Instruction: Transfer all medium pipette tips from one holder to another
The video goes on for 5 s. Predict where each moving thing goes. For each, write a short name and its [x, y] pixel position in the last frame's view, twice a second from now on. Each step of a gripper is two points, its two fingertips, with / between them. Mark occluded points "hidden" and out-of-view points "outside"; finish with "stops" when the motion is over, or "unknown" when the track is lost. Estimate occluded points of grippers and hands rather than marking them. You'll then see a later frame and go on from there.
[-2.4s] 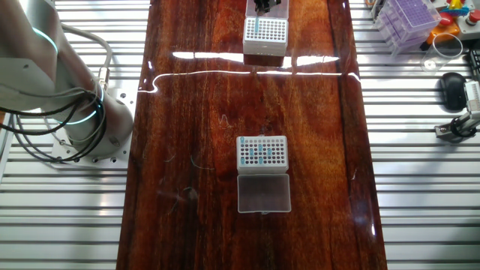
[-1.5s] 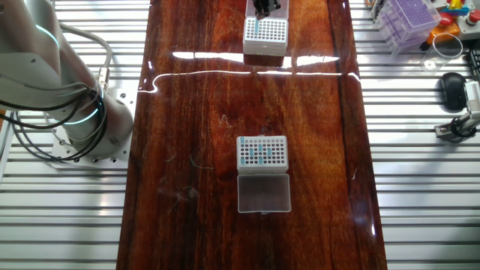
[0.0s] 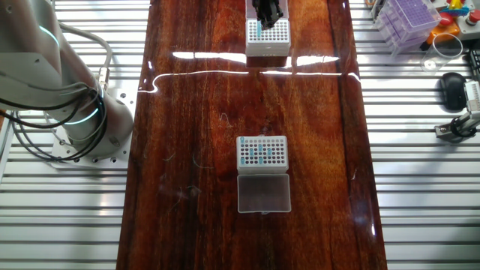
gripper: [262, 24]/[263, 27] [262, 35]/[266, 43] [257, 66]/[262, 71] [252, 74]/[256, 80] [255, 93]/[256, 94] [261, 126]/[261, 126] [268, 127]/[273, 134] [274, 142]/[279, 148] [270, 146]/[275, 152] [270, 148]/[275, 154] [268, 150]/[272, 155]

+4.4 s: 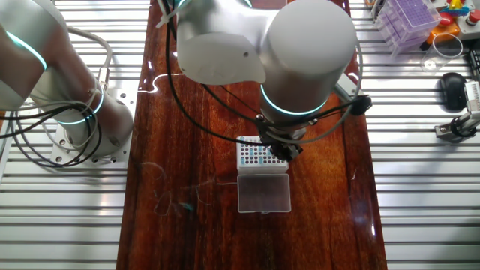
blue pipette tip: [269, 152] [269, 152] [269, 150] [269, 148] [270, 137] [270, 107] [266, 80] [264, 76] [264, 63] [265, 46] [264, 32]
gripper: [270, 147]/[275, 154] [268, 149]/[273, 155] [269, 152]/[271, 154] [269, 147]/[270, 149] [268, 136]/[270, 138] [273, 106]/[275, 108] [268, 76]/[269, 77] [265, 68]/[266, 70] [265, 68]/[266, 70] [267, 40]/[268, 42] [264, 22]/[265, 24]

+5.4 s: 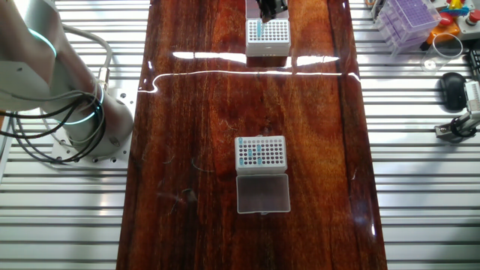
gripper: [264, 19]/[265, 21] [262, 24]/[263, 25] [262, 24]/[263, 26] [262, 24]/[263, 26] [262, 25]/[263, 27] [262, 27]/[263, 29] [263, 27]/[264, 30] [262, 34]/[265, 39] [261, 67]/[261, 67] [250, 87]/[251, 88] [250, 90]/[254, 96]

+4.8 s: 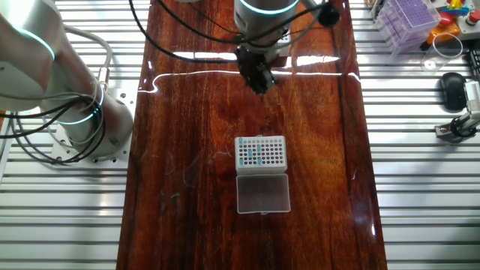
gripper: [250, 86]/[255, 92] [251, 120]/[255, 127] [259, 144]/[263, 148] [261, 147]/[263, 149] [260, 146]/[263, 149] stops

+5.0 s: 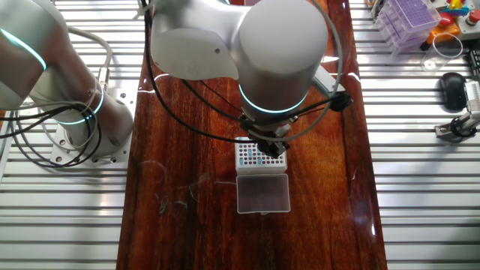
blue pipette tip: [259, 149] [259, 149] [259, 149] [260, 147] [262, 144] [263, 136] [265, 100] [264, 73] [263, 64] stops
gripper: [258, 143]/[264, 150] [257, 145]/[263, 151] [257, 145]/[262, 151] [259, 147]/[261, 149] [260, 143]/[261, 145] [264, 131]/[266, 132] [271, 96]/[272, 98] [266, 62]/[267, 64] [263, 57]/[264, 59] stops

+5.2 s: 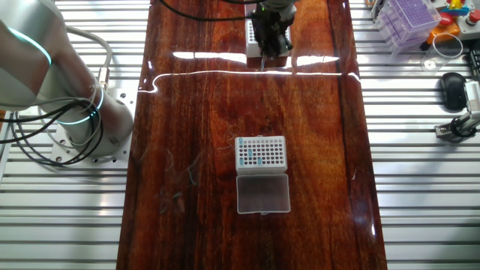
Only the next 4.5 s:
blue pipette tip: [263, 63] [267, 40] [271, 16] [269, 18] [267, 19] [266, 19] [265, 20] [264, 20] stops
gripper: [265, 52]/[266, 53] [272, 21]/[273, 23] [273, 9]/[274, 11] [271, 9]/[272, 11] [269, 11]/[270, 13] [268, 11]/[268, 12] [266, 11]/[267, 13] [266, 11]/[267, 13] [266, 11]/[266, 13] [264, 15]/[264, 16]

